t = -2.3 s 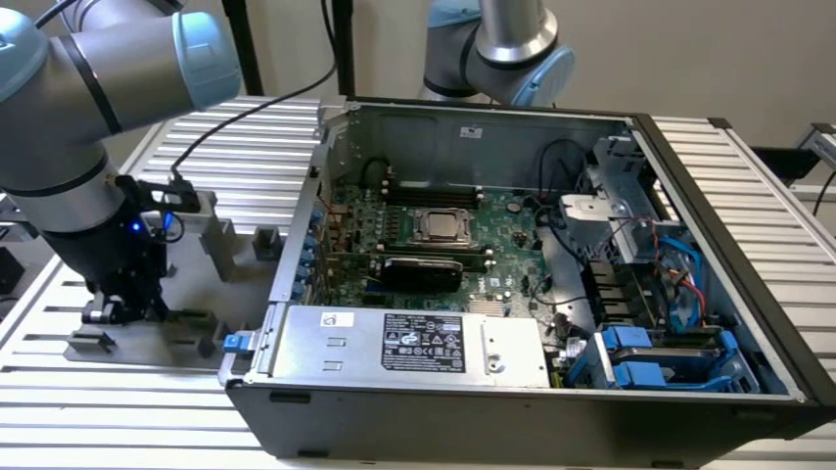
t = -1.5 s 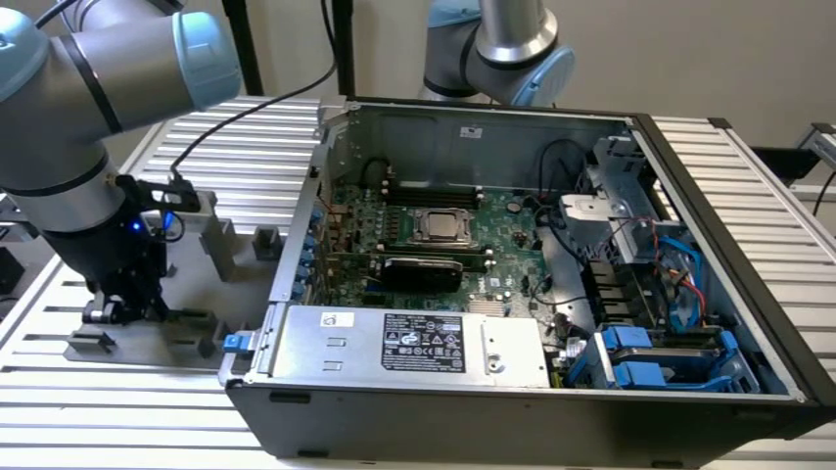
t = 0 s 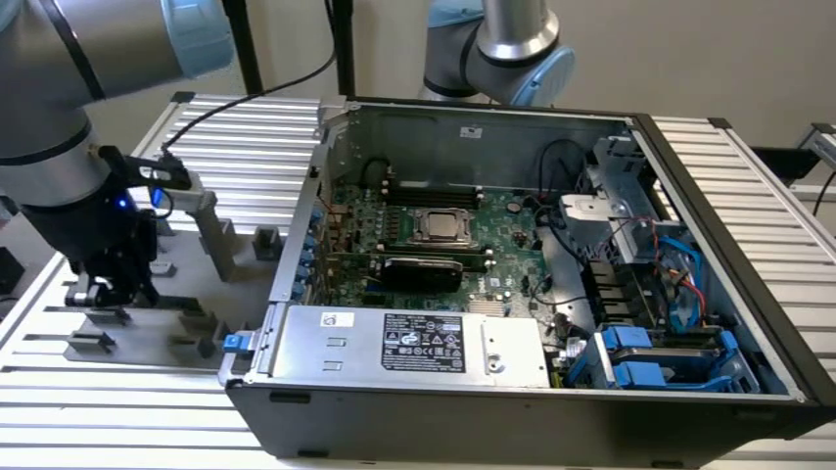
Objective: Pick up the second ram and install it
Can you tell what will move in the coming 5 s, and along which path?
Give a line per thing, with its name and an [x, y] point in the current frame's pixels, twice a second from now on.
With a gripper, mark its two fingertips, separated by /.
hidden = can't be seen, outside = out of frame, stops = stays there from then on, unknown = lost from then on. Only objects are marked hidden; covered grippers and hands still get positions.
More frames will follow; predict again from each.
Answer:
green RAM stick: [141, 302] [133, 290] [129, 276] [127, 262] [127, 249] [136, 234] [148, 219] [162, 205] [180, 198] [200, 194] [220, 190]
gripper: [149, 303]/[147, 305] [141, 291]/[139, 294] [134, 278]/[132, 281] [131, 265]/[130, 268] [135, 251]/[133, 253] [144, 235]/[143, 238] [159, 218]/[157, 221] [173, 204]/[172, 207] [192, 195]/[191, 198] [212, 191]/[211, 194] [234, 189]/[233, 192]

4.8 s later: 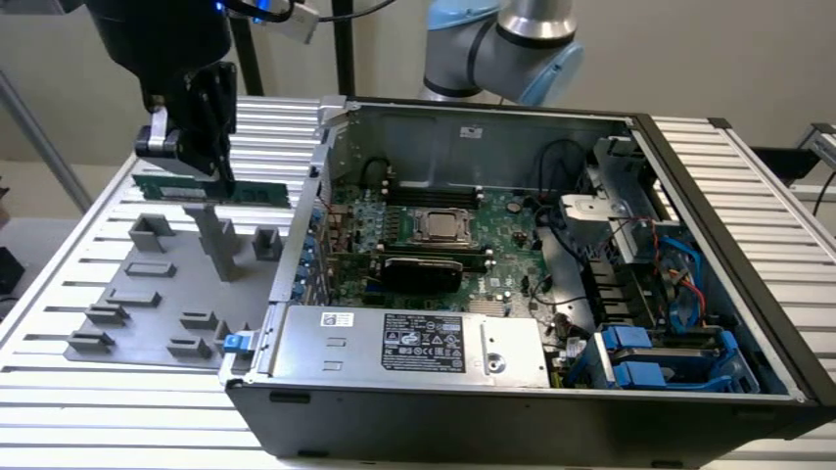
green RAM stick: [212, 191] [233, 188] [254, 186] [274, 184] [296, 182] [316, 180] [336, 178] [354, 176] [373, 174] [391, 172] [406, 170]
gripper: [225, 190]/[224, 193] [246, 188]/[245, 191] [267, 186]/[266, 189] [287, 184]/[286, 186] [307, 182]/[306, 184] [327, 180]/[326, 182] [347, 178]/[346, 181] [366, 177]/[366, 179] [384, 175]/[384, 177] [401, 173]/[401, 175] [416, 170]/[416, 172]

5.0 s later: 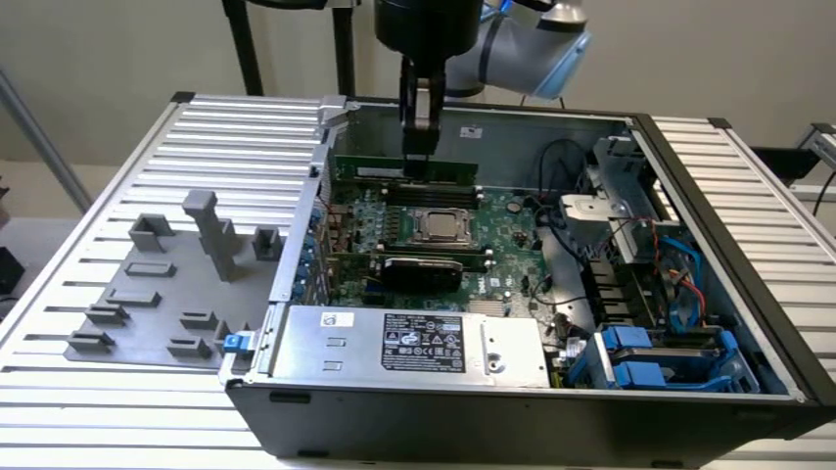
green RAM stick: [406, 170] [417, 165] [426, 160] [435, 156] [443, 153] stops
gripper: [416, 170]/[416, 172] [426, 166]/[426, 168] [435, 160]/[435, 162] [443, 155]/[443, 157] [451, 153]/[452, 155] [459, 151]/[460, 153] [463, 153]/[463, 154] [461, 152]/[461, 153] stops

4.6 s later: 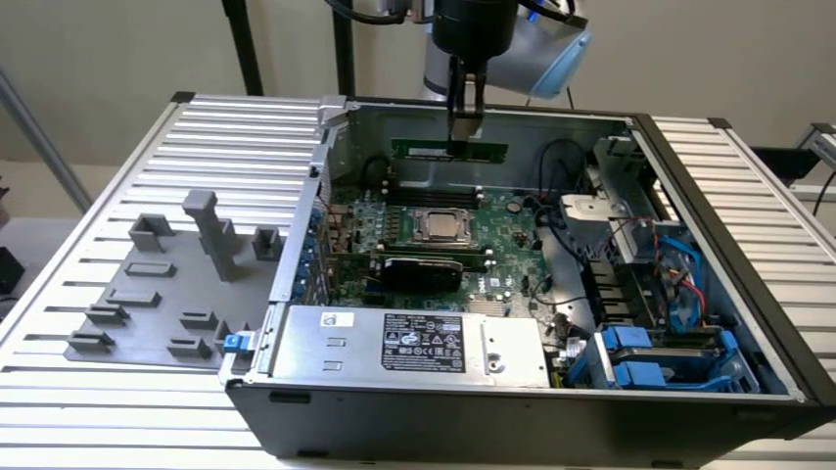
green RAM stick: [449, 151] [448, 152] [448, 153] [448, 153] [448, 157] [447, 164] [446, 175] [444, 185] [443, 193] [442, 200] [441, 207]
gripper: [455, 151]/[455, 153] [454, 153]/[455, 155] [454, 153]/[455, 155] [454, 153]/[455, 155] [454, 157]/[454, 158] [453, 164]/[453, 166] [451, 175]/[451, 177] [450, 187]/[451, 189] [450, 196]/[450, 198] [448, 202]/[448, 204] [447, 208]/[447, 210]

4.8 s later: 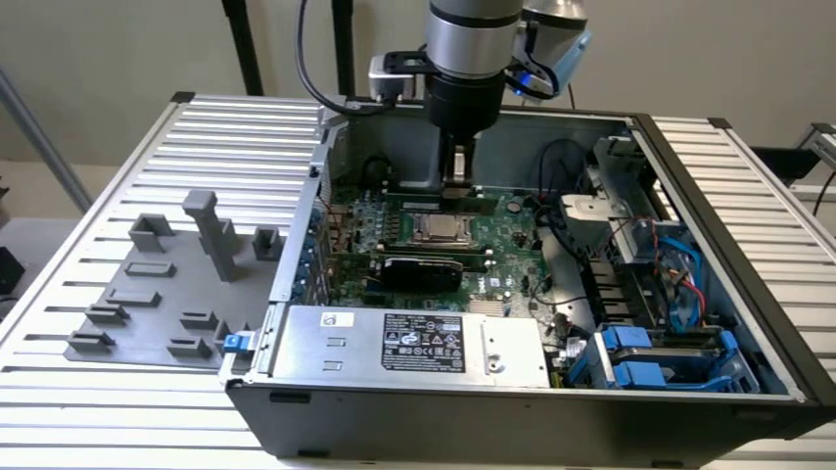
green RAM stick: [441, 205] [441, 210] [440, 215] [439, 220] [438, 225] [437, 230] [436, 235] [435, 239] stops
gripper: [447, 206]/[447, 207] [446, 211]/[447, 213] [445, 216]/[446, 218] [445, 222]/[445, 223] [444, 226]/[444, 228] [443, 231]/[443, 232] [442, 235]/[442, 237] [441, 240]/[442, 242] stops

